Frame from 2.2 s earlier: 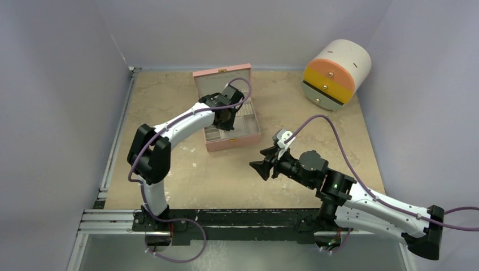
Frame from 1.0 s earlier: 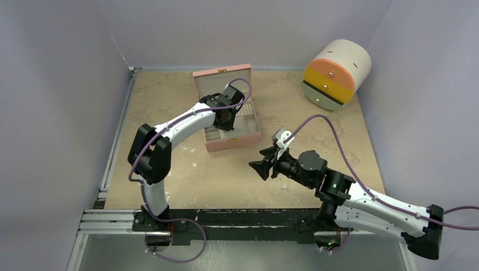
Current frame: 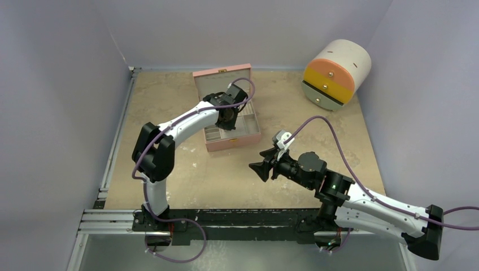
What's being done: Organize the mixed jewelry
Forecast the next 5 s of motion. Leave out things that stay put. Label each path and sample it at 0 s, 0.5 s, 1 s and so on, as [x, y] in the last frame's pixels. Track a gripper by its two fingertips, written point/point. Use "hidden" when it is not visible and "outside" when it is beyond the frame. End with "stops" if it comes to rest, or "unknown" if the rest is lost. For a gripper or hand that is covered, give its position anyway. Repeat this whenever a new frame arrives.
robot's left gripper: [227, 129]/[228, 129] [228, 128]/[230, 129] [228, 130]/[229, 130] [228, 132]/[229, 132] [225, 133]/[232, 135] [224, 119]/[232, 120] [204, 107]/[211, 107] [185, 106]/[191, 106] [177, 104]/[184, 103] [171, 103]/[177, 102] [170, 103]/[176, 102]
robot's right gripper: [249, 164]/[259, 153] [249, 164]/[259, 153] [249, 164]/[259, 154] [247, 166]/[257, 156] [248, 166]/[258, 155] [249, 161]/[261, 150] [256, 137]/[271, 130] [264, 111]/[274, 109] [275, 85]/[275, 85] [259, 66]/[259, 66] [244, 70]/[244, 70]

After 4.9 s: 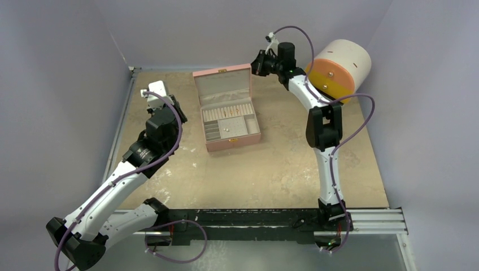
pink jewelry box: [228, 109] [228, 114] [231, 123] [231, 124] [231, 124] [231, 124] [229, 122] stops
robot's left gripper: [170, 103]/[176, 102] [170, 103]/[176, 102] [171, 103]/[177, 102] [177, 104]/[183, 103] [180, 105]/[186, 104] [180, 105]/[186, 104] [180, 105]/[186, 104] [180, 105]/[186, 104] [180, 105]/[186, 104] [180, 106]/[187, 104] [177, 108]/[195, 105]
robot's right gripper: [245, 70]/[245, 70] [242, 85]/[242, 85] [246, 81]/[246, 81] [240, 98]/[240, 98] [232, 108]/[232, 108] [227, 92]/[227, 92] [234, 135]/[234, 135] [245, 163]/[245, 163] [241, 147]/[241, 147] [237, 123]/[241, 122] [272, 100]/[293, 100]

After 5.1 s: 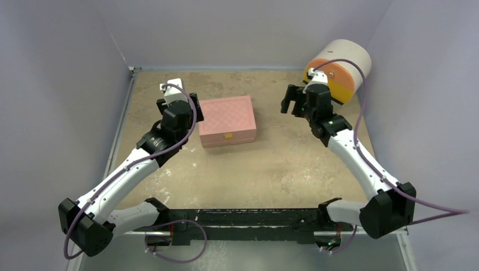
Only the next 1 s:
robot's left gripper: [176, 108]/[196, 104] [172, 106]/[191, 102] [161, 107]/[179, 102]
robot's right gripper: [283, 103]/[303, 105] [295, 123]/[315, 128] [296, 131]/[316, 135]

